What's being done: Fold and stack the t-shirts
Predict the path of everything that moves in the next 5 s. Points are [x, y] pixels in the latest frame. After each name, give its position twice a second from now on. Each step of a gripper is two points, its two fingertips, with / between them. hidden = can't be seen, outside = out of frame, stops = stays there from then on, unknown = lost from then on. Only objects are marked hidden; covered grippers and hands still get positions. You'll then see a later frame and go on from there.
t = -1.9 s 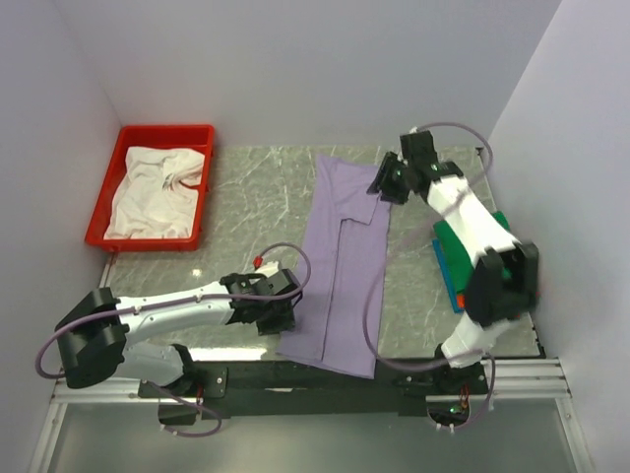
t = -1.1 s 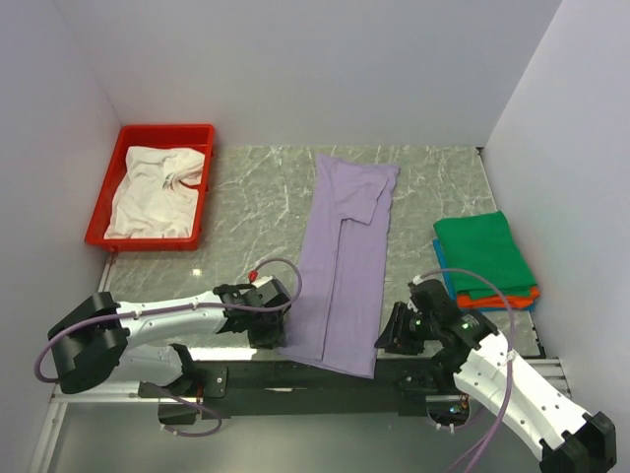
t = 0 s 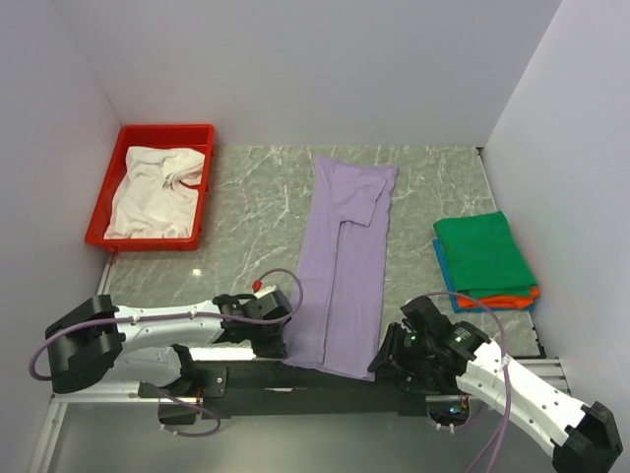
purple t-shirt: [343, 269] [341, 272] [341, 272] [341, 272] [342, 268] [345, 253] [346, 241] [348, 230] stops
robot's left gripper: [285, 356]/[285, 356] [278, 357]/[279, 357] [278, 357]/[279, 357] [279, 357]/[279, 357] [277, 354]/[277, 354] [291, 295]/[292, 295] [311, 247]/[312, 247] [312, 230]/[312, 230] [310, 221]/[310, 221] [302, 215]/[316, 209] [307, 208]/[307, 208]
robot's right gripper: [369, 371]/[375, 375] [369, 368]/[369, 368] [366, 366]/[378, 373] [362, 372]/[371, 378] [364, 372]/[364, 372] [367, 313]/[367, 313] [377, 273]/[377, 273] [381, 247]/[381, 247] [381, 239]/[381, 239] [377, 231]/[386, 240] [370, 227]/[380, 234]

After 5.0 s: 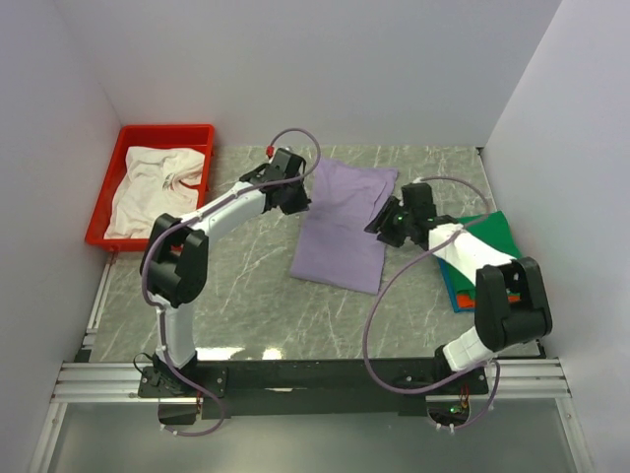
purple t-shirt: [346, 226] [346, 226] [342, 230] [327, 255] [321, 270] stops
robot's left gripper: [308, 208]/[308, 208] [320, 219]/[320, 219] [307, 229]/[310, 228] [289, 264]/[292, 263] [281, 283]/[284, 281] [279, 273]/[282, 272] [279, 270]/[281, 269] [274, 265]/[280, 263] [265, 298]/[274, 293] [266, 335]/[279, 330] [275, 339]/[287, 334]
robot's right gripper: [367, 229]/[377, 236] [364, 226]/[375, 231] [358, 230]/[370, 234] [339, 258]/[352, 259] [342, 274]/[356, 275] [354, 264]/[362, 265] [363, 261]/[368, 262] [368, 250]/[372, 251] [364, 289]/[370, 290] [368, 321]/[377, 324] [365, 328]/[374, 332]

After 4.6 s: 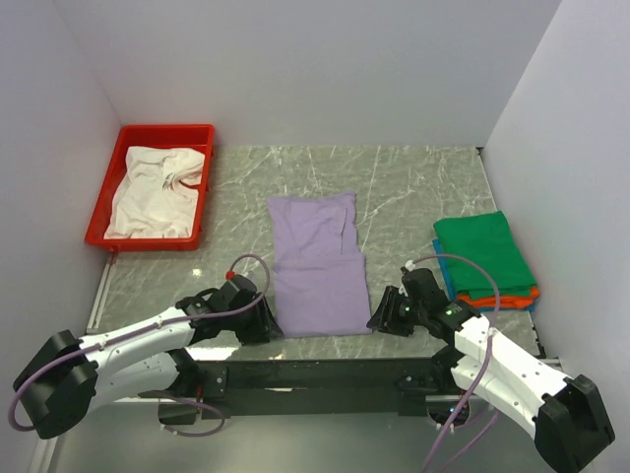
purple t-shirt: [320, 267] [320, 267] [319, 270] [315, 276] [313, 266] [312, 247] [309, 237] [307, 228] stops
robot's left gripper: [269, 339]/[281, 334] [276, 339]/[287, 333] [282, 336]/[282, 336] [274, 350]/[274, 350] [273, 311]/[273, 311] [266, 243]/[266, 243] [269, 212]/[269, 212] [264, 197]/[266, 196] [243, 200]/[255, 190] [271, 230]/[271, 230] [271, 234]/[271, 234]
robot's right gripper: [368, 325]/[377, 328] [364, 328]/[372, 331] [368, 331]/[368, 331] [366, 343]/[366, 343] [365, 305]/[365, 305] [364, 237]/[364, 237] [358, 206]/[358, 206] [347, 187]/[352, 191] [348, 195]/[362, 201] [335, 212]/[352, 216] [335, 215]/[344, 216]

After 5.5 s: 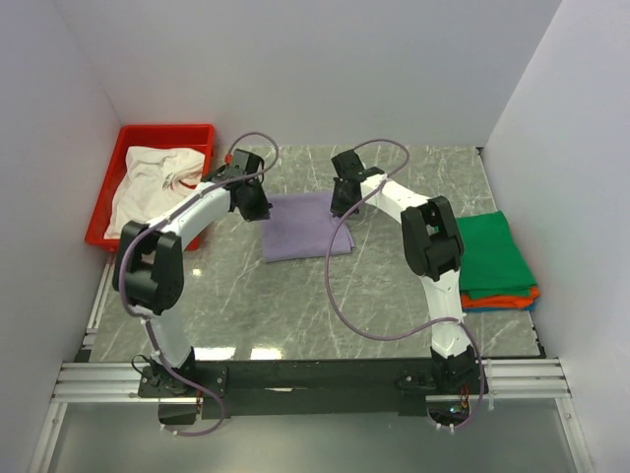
purple t-shirt: [306, 226] [336, 215] [383, 208] [418, 206] [450, 204] [476, 203] [478, 202] [480, 200] [480, 200] [480, 199] [478, 207]
robot's left gripper: [269, 217]/[269, 217] [268, 216]/[268, 216] [272, 225]/[272, 225] [276, 227]/[276, 227] [278, 230]/[278, 230] [279, 232]/[279, 232] stops
robot's right gripper: [336, 216]/[336, 216] [368, 214]/[368, 214] [428, 212]/[428, 212] [455, 196]/[455, 196] [480, 187]/[480, 187] [503, 184]/[503, 184] [506, 179]/[506, 179] [507, 173]/[507, 173] [508, 170]/[508, 170] [508, 170]/[508, 170] [507, 176]/[507, 176]

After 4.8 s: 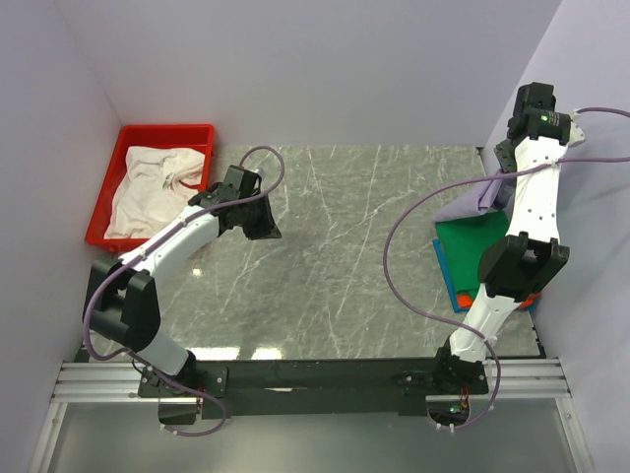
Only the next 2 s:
purple t-shirt: [480, 199] [475, 221] [480, 245] stops
robot's left gripper: [281, 236]/[281, 236] [281, 238]/[281, 238] [286, 242]/[286, 242] [280, 238]/[280, 238] [251, 253]/[251, 253]
robot's right gripper: [507, 170]/[507, 170] [510, 215]/[510, 215] [492, 249]/[499, 264] [410, 224]/[425, 236] [356, 251]/[373, 256]

